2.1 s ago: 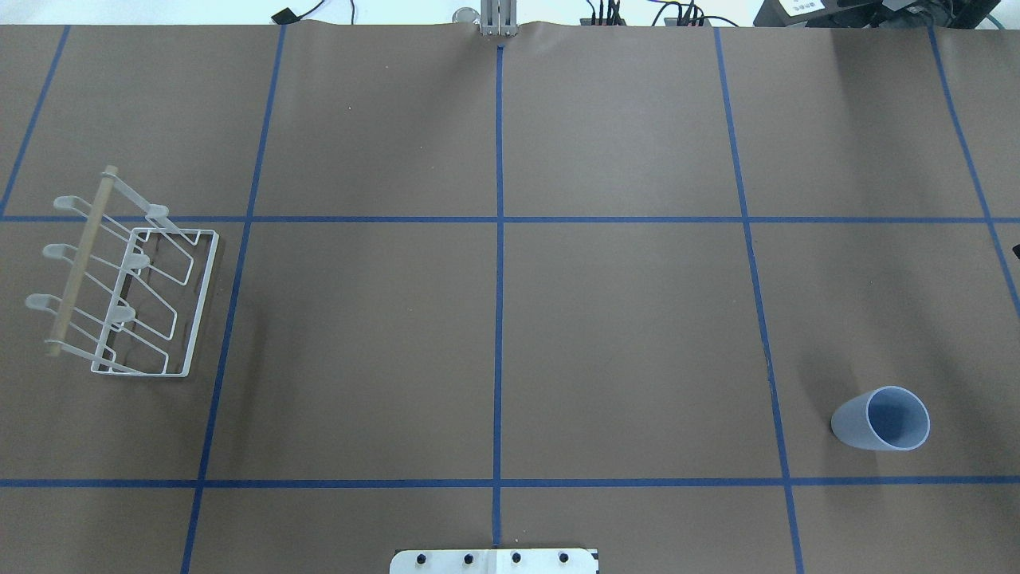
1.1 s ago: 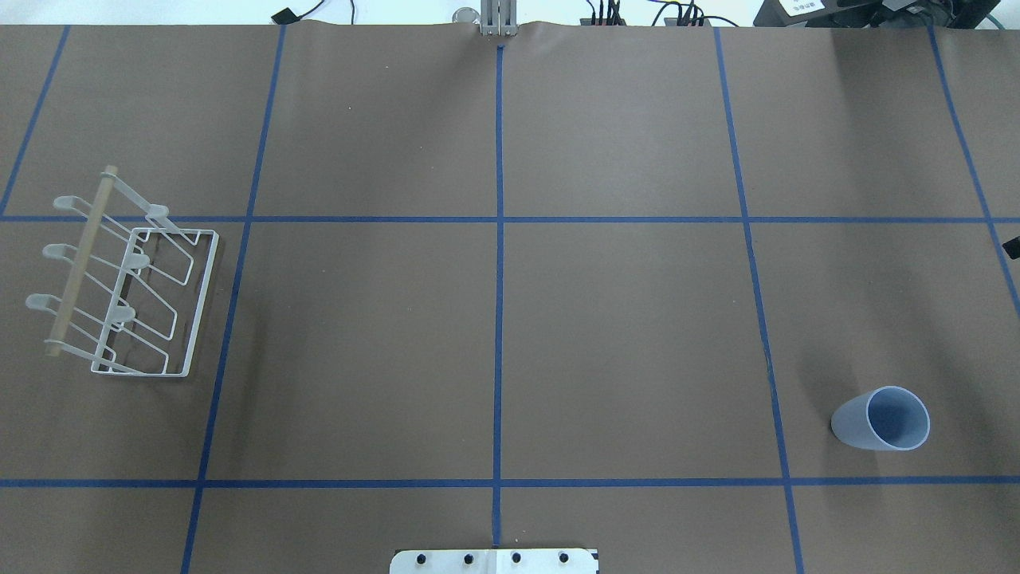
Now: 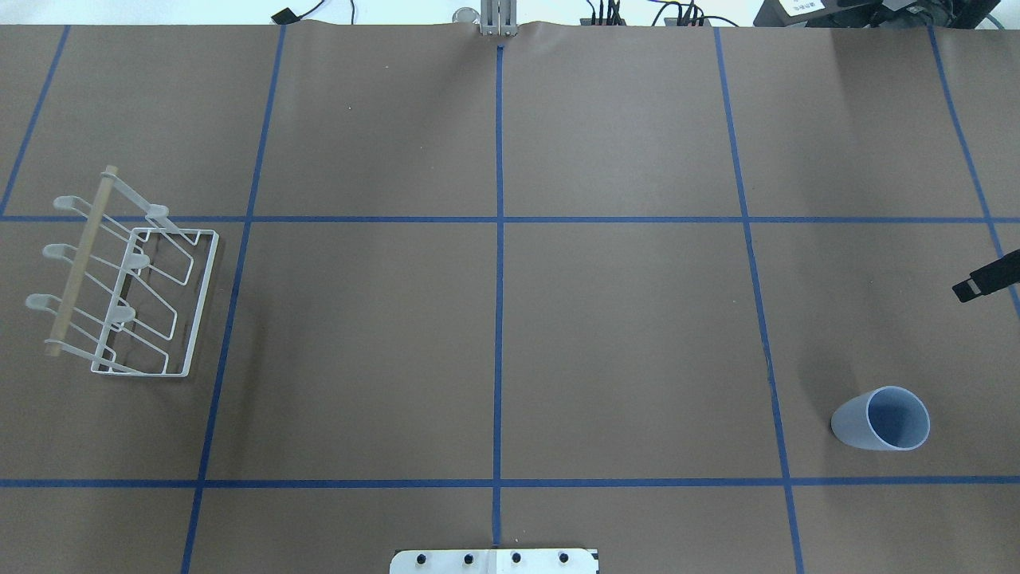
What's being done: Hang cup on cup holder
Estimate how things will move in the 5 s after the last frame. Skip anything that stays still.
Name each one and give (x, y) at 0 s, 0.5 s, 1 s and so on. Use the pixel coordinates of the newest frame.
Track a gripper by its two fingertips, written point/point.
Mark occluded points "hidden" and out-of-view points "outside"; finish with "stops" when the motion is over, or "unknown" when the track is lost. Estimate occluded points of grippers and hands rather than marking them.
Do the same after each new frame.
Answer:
light blue cup: (881, 419) (881, 419) (881, 419) (881, 419) (882, 408) (883, 390) (822, 346) (685, 271) (598, 261) (564, 240) (534, 219)
robot's left gripper: outside outside outside outside outside outside outside (10, 179)/(63, 207) (166, 173)/(218, 179) (265, 171)/(315, 158) (344, 187)/(384, 154)
robot's right gripper: (958, 293)/(1008, 275) (906, 330)/(955, 310) (899, 389)/(941, 363) (893, 409)/(933, 380) (887, 423)/(907, 406) (901, 406)/(903, 405) (867, 344)/(869, 343) (714, 278)/(717, 279) (620, 270)/(622, 270) (582, 251)/(585, 252) (560, 238)/(562, 240)

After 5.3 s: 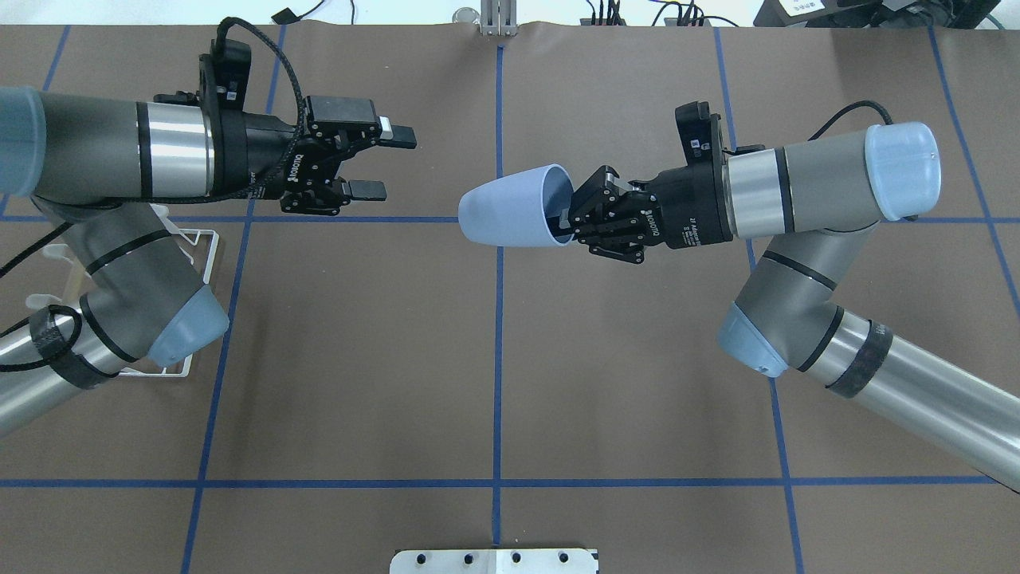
light blue cup: (516, 207) (517, 196) (508, 197) (497, 209) (497, 214) (492, 220) (491, 222) (491, 220) (471, 195) (445, 162) (407, 137)
robot's left gripper: (384, 189)/(411, 141) (411, 180)/(413, 115) (438, 197)/(434, 126) (446, 220)/(434, 151) (456, 236)/(441, 167) (472, 250)/(459, 180) (475, 252)/(461, 183) (476, 252)/(463, 185) (480, 251)/(468, 194) (457, 192)/(450, 135) (373, 157)/(386, 113)
robot's right gripper: (539, 233)/(541, 235) (536, 225)/(536, 229) (528, 220)/(528, 224) (518, 245)/(518, 249) (518, 251)/(518, 255) (512, 259)/(513, 263) (511, 258)/(512, 262) (511, 257)/(511, 261) (514, 229)/(515, 276) (566, 223)/(564, 285) (643, 226)/(650, 249)

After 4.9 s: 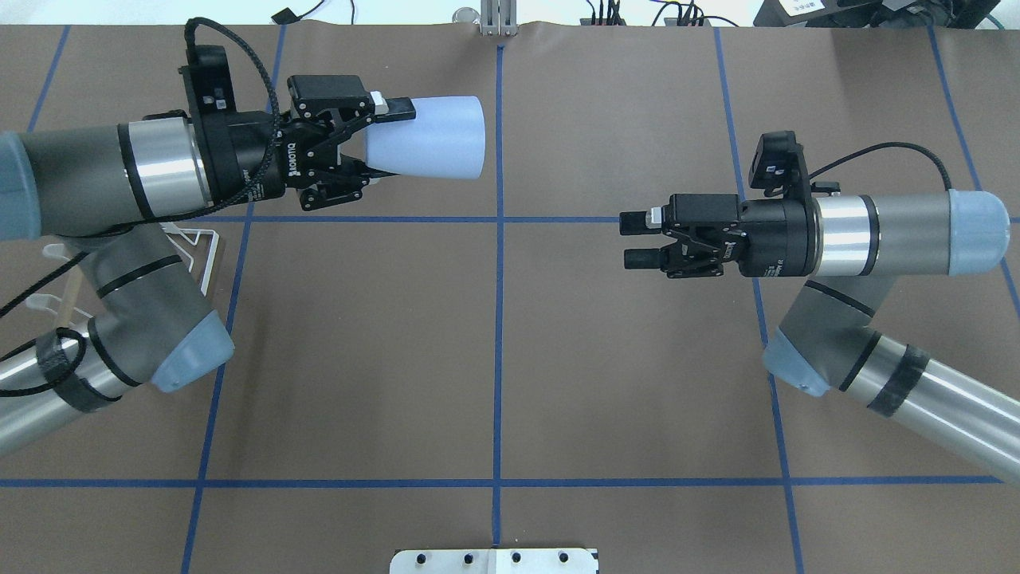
light blue cup: (426, 137) (333, 137) (228, 166) (157, 191) (134, 198) (131, 200) (141, 198) (149, 198) (159, 201) (169, 205) (179, 221)
robot's left gripper: (401, 159)/(409, 110) (290, 146)/(320, 114) (181, 157)/(235, 148) (115, 175)/(175, 181) (77, 172)/(137, 184) (98, 178)/(153, 185) (108, 177)/(161, 184) (116, 180)/(167, 186) (131, 185)/(180, 191) (140, 188)/(189, 194) (120, 170)/(184, 179)
robot's right gripper: (619, 226)/(622, 259) (722, 219)/(740, 224) (842, 185)/(875, 181) (901, 169)/(940, 159) (916, 159)/(959, 144) (939, 181)/(988, 165) (945, 190)/(995, 173) stops

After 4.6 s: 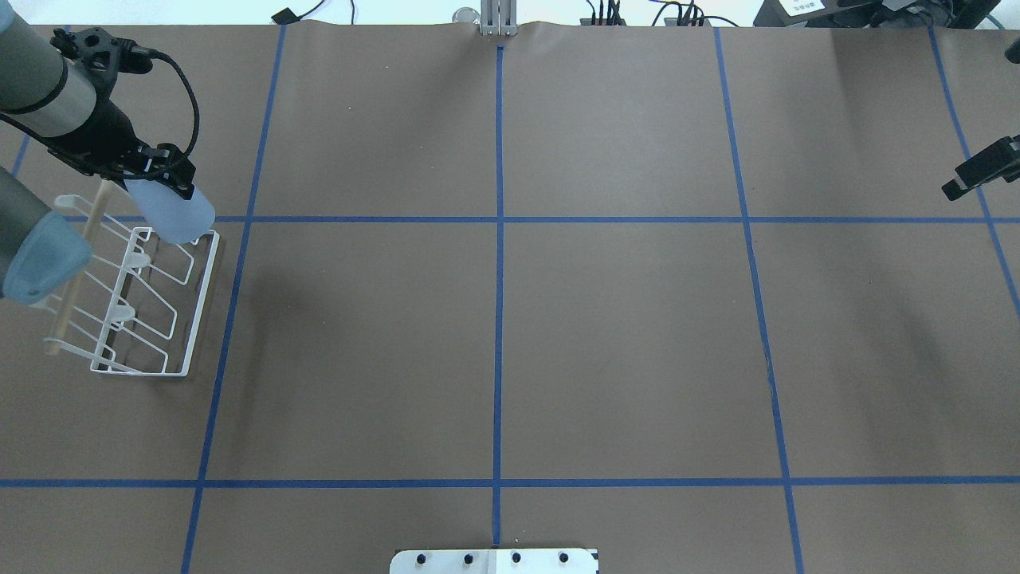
light blue cup: (171, 206) (181, 224) stops
robot's left gripper: (140, 187)/(188, 194) (113, 166)/(178, 176) (15, 155)/(82, 174) outside outside outside outside outside outside outside outside
robot's right gripper: (944, 196)/(995, 179) (944, 195)/(995, 178) (957, 185)/(1009, 169) (1018, 188)/outside outside stops

